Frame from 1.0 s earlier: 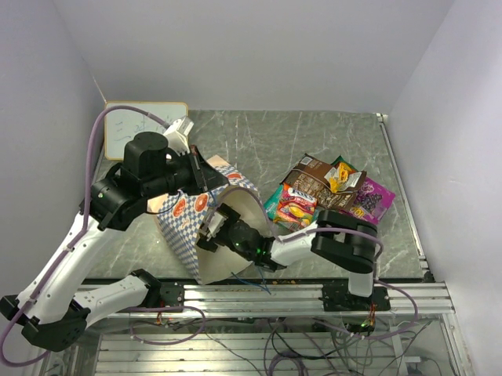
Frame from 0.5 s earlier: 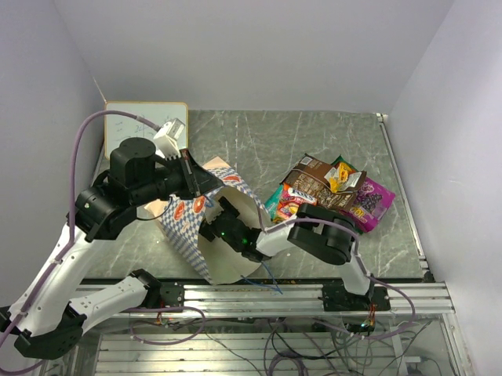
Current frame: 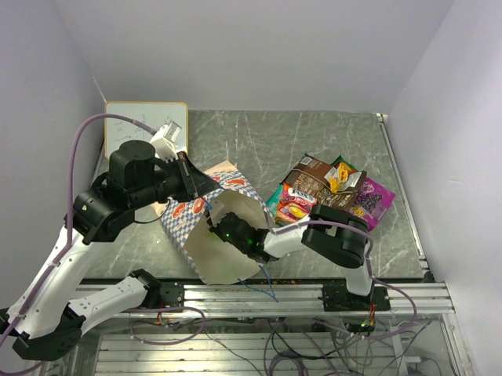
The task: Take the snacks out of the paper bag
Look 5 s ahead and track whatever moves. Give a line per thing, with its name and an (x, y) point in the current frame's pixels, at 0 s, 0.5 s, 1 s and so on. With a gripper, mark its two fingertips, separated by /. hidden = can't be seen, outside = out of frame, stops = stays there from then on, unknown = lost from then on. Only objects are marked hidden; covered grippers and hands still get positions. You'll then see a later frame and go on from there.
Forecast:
blue checkered paper bag: (215, 224) (216, 223) (213, 221) (212, 219) (216, 222) (213, 216) (229, 220) (238, 209) (208, 194) (200, 195) (197, 195)
small light green snack packet: hidden (208, 237) (202, 232) hidden hidden (230, 218) (256, 197) (280, 152) (297, 121) hidden hidden
robot's left gripper: (218, 184)/(218, 184) (217, 187)/(217, 187) (219, 187)/(219, 187) (219, 189)/(219, 189) (218, 189)/(218, 189) (223, 177)/(223, 177) (234, 164)/(234, 164) (212, 149)/(212, 149) (177, 163)/(177, 163) (153, 165)/(177, 151) (139, 159)/(164, 145)
robot's right gripper: (214, 221)/(216, 219) (205, 226)/(210, 219) (206, 239)/(218, 216) (204, 228)/(208, 221) (212, 224)/(213, 223) (235, 222)/(236, 221) (264, 213)/(265, 212) (281, 157)/(282, 156) (314, 141)/(315, 140) (317, 194)/(318, 194) (301, 212)/(304, 211)

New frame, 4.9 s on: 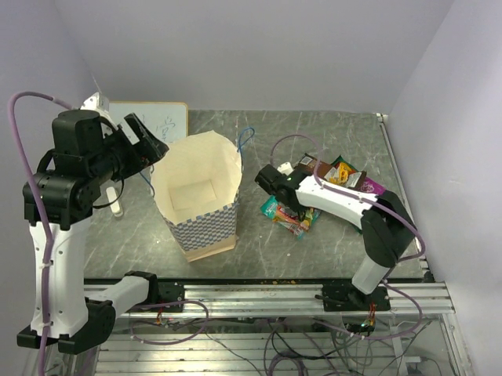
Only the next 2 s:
robot's left gripper: (140, 160)/(165, 146) (129, 149)/(155, 136) (140, 129)/(166, 116) (119, 99)/(147, 90) (103, 100)/(131, 89)
robot's right gripper: (303, 211)/(305, 210) (285, 209)/(307, 200) (277, 143)/(311, 138) (376, 95)/(405, 94) (340, 96)/(375, 102)

